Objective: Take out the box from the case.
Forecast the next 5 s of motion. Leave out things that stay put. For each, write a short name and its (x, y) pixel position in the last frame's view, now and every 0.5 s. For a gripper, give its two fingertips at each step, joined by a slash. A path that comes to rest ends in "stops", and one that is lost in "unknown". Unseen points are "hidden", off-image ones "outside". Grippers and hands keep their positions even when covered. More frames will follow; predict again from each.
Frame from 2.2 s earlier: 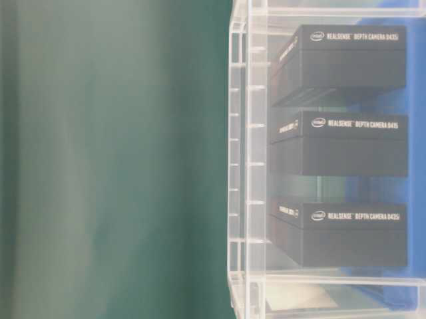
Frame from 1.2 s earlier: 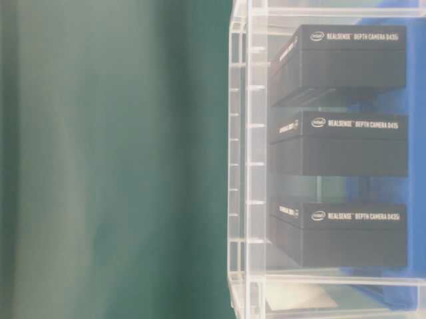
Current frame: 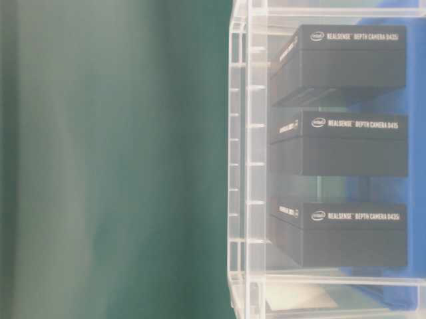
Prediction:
right gripper: outside outside outside outside outside outside outside outside outside (165, 7)/(162, 30) (172, 51)/(167, 120)

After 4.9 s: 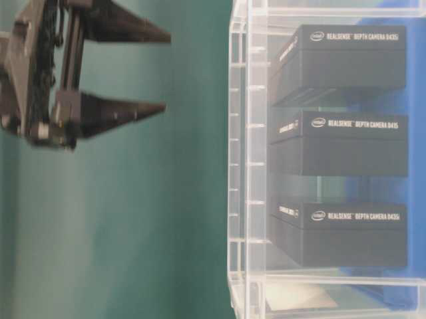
right gripper: (170, 39)/(166, 107) (180, 104)/(172, 173) (184, 110)/(177, 179) (188, 114)/(181, 183) (192, 117)/(185, 186) (203, 117)/(198, 185) (226, 114)/(225, 181) (259, 114)/(257, 180) (291, 114)/(288, 180) (315, 116)/(312, 181) (318, 117)/(315, 181)

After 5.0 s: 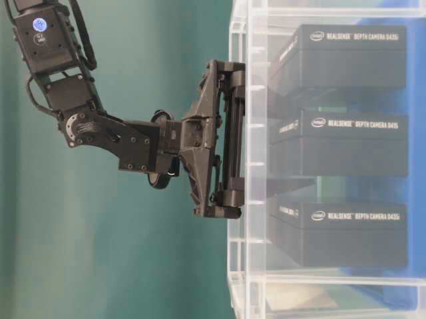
black RealSense D415 box: (341, 144) (341, 142) (329, 141) (317, 140) (268, 142) (196, 146) (153, 138) (131, 135) (133, 133) (133, 132) (132, 129)
right gripper: (318, 117)/(315, 181) (323, 118)/(322, 175) (311, 118)/(309, 174) (298, 118)/(296, 174) (251, 119)/(248, 175) (180, 119)/(178, 177) (139, 112)/(135, 171) (118, 109)/(114, 167) (118, 108)/(114, 167) (118, 107)/(114, 166) (116, 104)/(112, 164)

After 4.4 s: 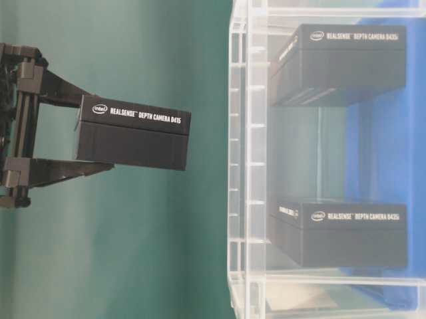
black RealSense D415 box: (133, 133) (132, 130) (130, 127) (129, 124) (105, 110) (81, 84) (101, 75) (295, 93) (383, 93) (395, 101) (398, 100)
right gripper: (118, 107)/(114, 166) (116, 105)/(112, 165) (115, 103)/(111, 163) (114, 100)/(110, 161) (90, 85)/(85, 163) (54, 47)/(47, 149) (86, 33)/(81, 145) (255, 63)/(255, 170) (402, 46)/(402, 155) (425, 60)/(425, 168) (425, 54)/(425, 167)

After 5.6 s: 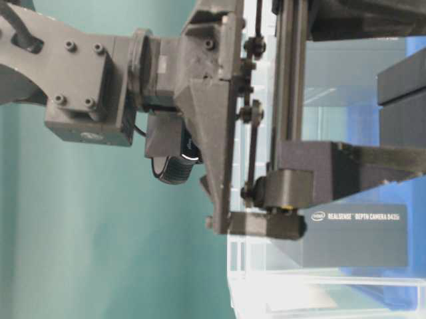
right gripper: (425, 29)/(425, 157) (425, 30)/(421, 154) (262, 32)/(253, 153) (236, 32)/(227, 151) (219, 11)/(217, 114) outside outside outside outside outside outside

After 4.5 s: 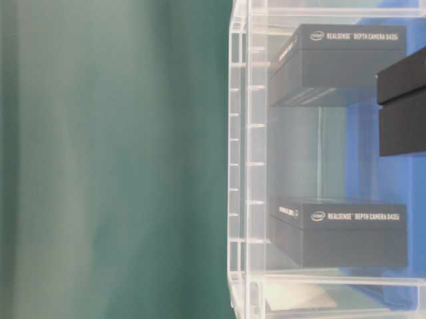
left gripper: outside outside outside (155, 302)/(160, 318) (160, 222)/(166, 288) (165, 197)/(170, 266) (169, 196)/(173, 265) (170, 195)/(174, 264) (183, 195)/(188, 264) (220, 195)/(224, 264) (256, 195)/(260, 264)

